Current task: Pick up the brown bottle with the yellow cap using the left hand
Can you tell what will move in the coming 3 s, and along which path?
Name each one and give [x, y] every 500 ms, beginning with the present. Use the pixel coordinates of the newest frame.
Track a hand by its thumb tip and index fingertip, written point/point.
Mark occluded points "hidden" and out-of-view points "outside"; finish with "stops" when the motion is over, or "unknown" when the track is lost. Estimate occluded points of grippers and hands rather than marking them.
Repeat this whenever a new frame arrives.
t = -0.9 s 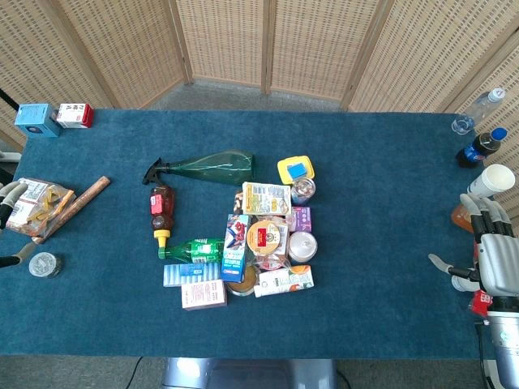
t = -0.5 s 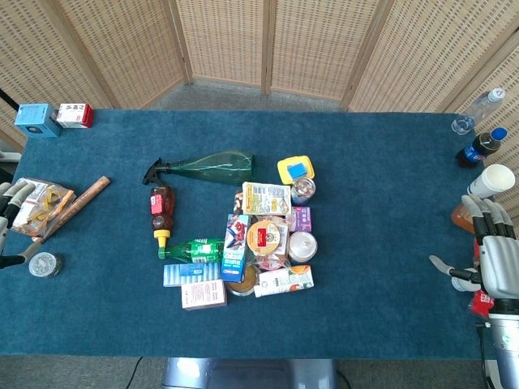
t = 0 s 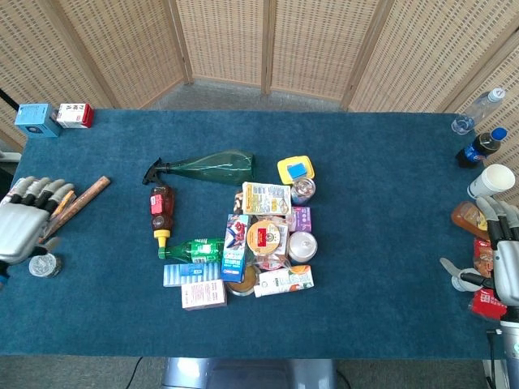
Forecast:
brown bottle with yellow cap: [162, 213] [162, 213] [162, 213] [163, 213] [162, 211] [156, 207] [142, 191]
left hand: [58, 240]/[72, 186] [106, 232]/[132, 188] [131, 231]/[162, 194] [147, 229]/[180, 197] [154, 230]/[185, 203] [155, 227]/[175, 207] [152, 207]/[155, 193]
right hand: [441, 259]/[478, 199] [456, 263]/[500, 203] [463, 263]/[510, 203] [467, 264]/[516, 205] [472, 265]/[517, 207] stops

